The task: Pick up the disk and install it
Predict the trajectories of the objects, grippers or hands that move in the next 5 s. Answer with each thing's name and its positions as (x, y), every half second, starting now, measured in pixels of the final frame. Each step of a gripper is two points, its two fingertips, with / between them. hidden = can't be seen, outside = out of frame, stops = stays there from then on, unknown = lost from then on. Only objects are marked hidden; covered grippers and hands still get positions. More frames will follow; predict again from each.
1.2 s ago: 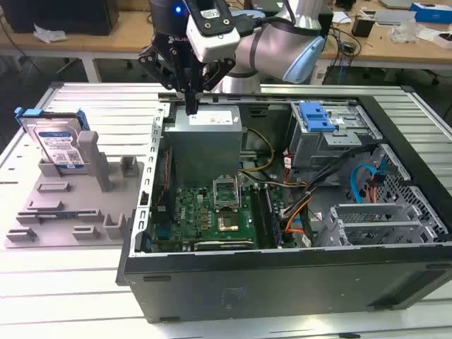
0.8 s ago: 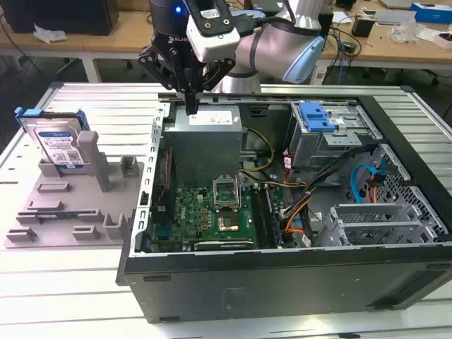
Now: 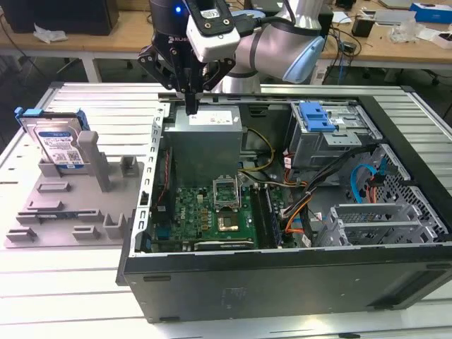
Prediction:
gripper: (194, 113)/(193, 113) (189, 112)/(189, 112) (180, 110)/(180, 110) (170, 109)/(169, 109) (156, 104)/(155, 104) (143, 99)/(143, 99) (126, 97)/(126, 97) (113, 96)/(112, 96) (97, 94)/(96, 94) (83, 93)/(83, 93) (69, 90)/(68, 90)

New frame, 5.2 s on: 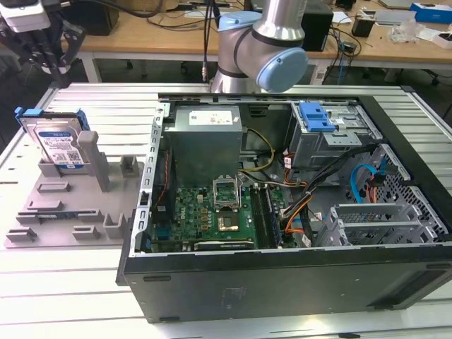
gripper: (65, 89)/(65, 89) (64, 89)/(63, 89) (64, 89)/(63, 89) (63, 89)/(63, 89) (63, 89)/(63, 89) (63, 89)/(62, 89) (62, 89)/(62, 89) (62, 89)/(61, 90) (67, 88)/(55, 91) (70, 87)/(50, 93) (72, 84)/(46, 95)

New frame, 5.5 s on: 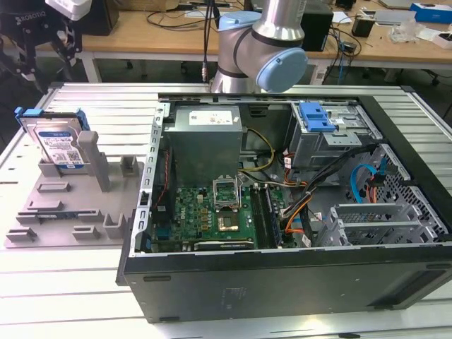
gripper: (71, 84)/(46, 95) (70, 83)/(46, 96) (67, 85)/(46, 98) (66, 86)/(47, 100) (65, 87)/(48, 101) (65, 87)/(50, 102) (65, 88)/(53, 103) (64, 89)/(54, 104) (63, 88)/(53, 103) (55, 89)/(44, 104) (51, 90)/(40, 105)

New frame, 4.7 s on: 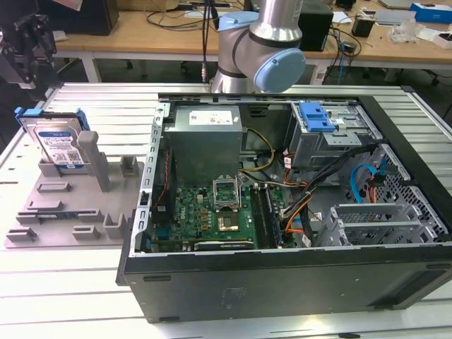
gripper: (53, 89)/(42, 104) (50, 91)/(39, 106) (44, 93)/(34, 108) (40, 95)/(30, 110) (40, 99)/(30, 114) (41, 102)/(32, 118) (41, 104)/(32, 120) (41, 106)/(32, 121) (42, 108)/(32, 123) (42, 110)/(33, 126) (43, 112)/(34, 128)

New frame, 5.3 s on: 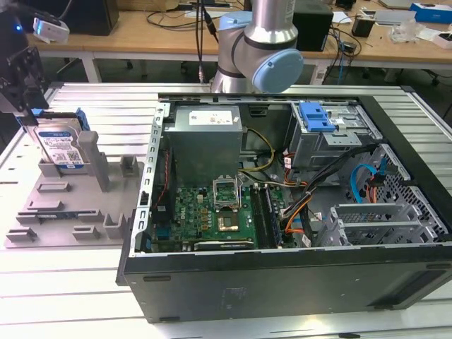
gripper: (44, 114)/(35, 129) (44, 116)/(35, 131) (45, 118)/(36, 133) (45, 121)/(38, 134) (46, 122)/(39, 135) (47, 123)/(40, 136) (47, 125)/(41, 137) (48, 125)/(41, 138) stops

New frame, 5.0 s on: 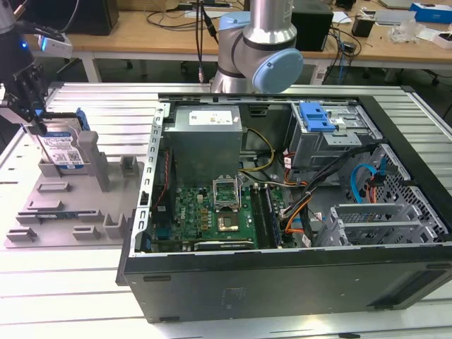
hard disk in blue caddy: (59, 142) (59, 141) (59, 140) (59, 140) (58, 137) (56, 133) (54, 129) (52, 124) (50, 120) (47, 114) (45, 108)
gripper: (47, 129)/(42, 138) (47, 129)/(42, 138) (47, 129)/(42, 138) (46, 127)/(41, 136) (45, 125)/(40, 134) (44, 122)/(38, 131) (41, 118)/(36, 127) (38, 112)/(33, 121) (35, 105)/(29, 114) (31, 98)/(25, 107) (27, 91)/(21, 100)

